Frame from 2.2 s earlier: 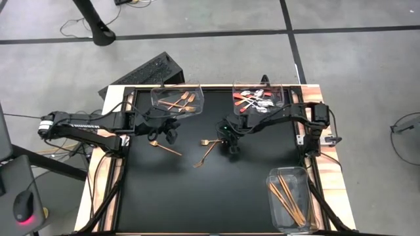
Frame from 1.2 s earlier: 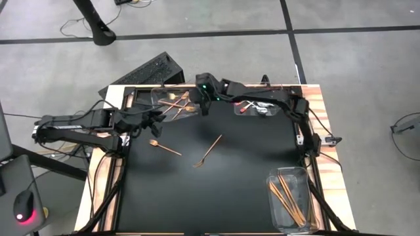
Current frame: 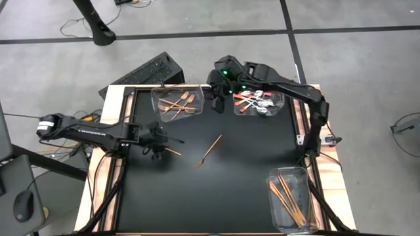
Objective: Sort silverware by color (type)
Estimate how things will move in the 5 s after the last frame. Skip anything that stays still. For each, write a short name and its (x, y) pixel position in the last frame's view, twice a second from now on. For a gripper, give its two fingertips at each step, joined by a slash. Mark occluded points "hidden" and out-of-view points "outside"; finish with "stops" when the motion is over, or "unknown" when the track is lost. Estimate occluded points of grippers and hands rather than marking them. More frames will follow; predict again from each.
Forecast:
copper fork: (165, 148) (166, 148) (167, 147) (187, 138) (198, 128) (199, 124) (203, 124) (206, 125) (218, 130) (236, 140) (264, 162)
robot's left gripper: (166, 143)/(167, 147) (164, 147)/(165, 151) (166, 150)/(166, 150) (187, 140)/(187, 140) (203, 127)/(203, 127) (204, 123)/(204, 123) (206, 124)/(206, 124) (208, 124)/(208, 125) (208, 122)/(208, 123) (205, 122)/(206, 124) (203, 118)/(203, 120)
robot's right gripper: (205, 99)/(207, 91) (213, 108)/(215, 100) (220, 111)/(223, 104) (227, 120)/(230, 115) (213, 122)/(217, 117) (205, 118)/(208, 112) (206, 116)/(206, 116) (207, 117)/(208, 117) (209, 117)/(209, 117) (232, 133)/(232, 132) (261, 159)/(261, 159)

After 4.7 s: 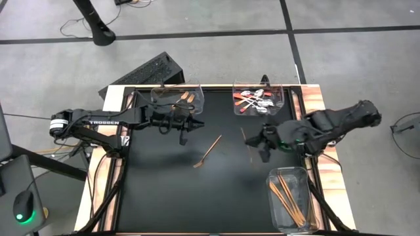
copper fork: (247, 146) (275, 173) (287, 186) (264, 163) (211, 100) (184, 92) (181, 95) (178, 98) (175, 100) stops
robot's left gripper: (204, 124)/(204, 125) (203, 119)/(203, 121) (196, 127)/(197, 129) (196, 119)/(197, 120) (178, 99)/(180, 101) (165, 104)/(166, 105) (163, 110)/(164, 112) (168, 111)/(169, 113) (192, 123)/(193, 125) (204, 142)/(208, 148) (205, 149)/(209, 155)
robot's right gripper: (245, 142)/(245, 142) (272, 171)/(272, 170) (282, 189)/(283, 188) (261, 162)/(261, 162) (210, 103)/(210, 103) (187, 86)/(187, 86) (177, 84)/(179, 84) (183, 93)/(188, 91) (222, 77)/(227, 74) (251, 75)/(255, 71) (257, 85)/(261, 80)

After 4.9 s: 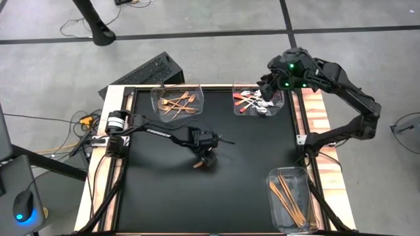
copper fork: (177, 108) (177, 108) (177, 108) (177, 108) (177, 108) (174, 107) (171, 105) stops
copper fork: (175, 100) (175, 100) (175, 100) (175, 100) (175, 100) (172, 99) (168, 98) stops
copper fork: (207, 153) (202, 151) (195, 144) (183, 119) (175, 101) (173, 102) (170, 102) stops
clear plastic container of forks: (177, 102) (177, 102) (177, 102) (177, 102) (177, 103) (173, 102) (170, 100) stops
robot's left gripper: (205, 151)/(210, 157) (204, 152)/(205, 155) (197, 144)/(197, 145) (180, 108)/(180, 108) (173, 100)/(173, 100) (172, 93)/(172, 96) (162, 87)/(162, 88) (170, 80)/(170, 80) (193, 90)/(193, 90) (192, 111)/(192, 111) (179, 121)/(179, 121)
robot's right gripper: (256, 83)/(261, 78) (259, 88)/(263, 83) (260, 93)/(264, 89) (259, 94)/(263, 91) (252, 100)/(255, 97) (251, 104)/(255, 102) (251, 107)/(255, 105) (252, 103)/(256, 100) (244, 110)/(244, 110) (238, 121)/(238, 120) (243, 130)/(243, 129)

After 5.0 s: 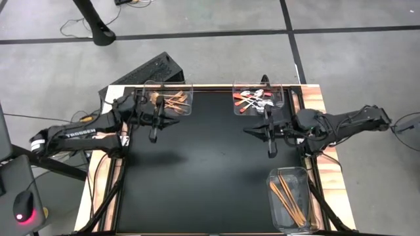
robot's left gripper: (179, 121)/(179, 121) (167, 120)/(167, 120) (168, 116)/(168, 116) (168, 137)/(168, 137) (161, 133)/(161, 133) (163, 138)/(163, 138) (164, 143)/(164, 143) stops
robot's right gripper: (243, 130)/(243, 129) (263, 134)/(263, 134) (264, 133)/(264, 133) (264, 137)/(264, 137) (268, 141)/(268, 140) (269, 145)/(269, 145) (267, 145)/(267, 145) (265, 146)/(265, 144) stops

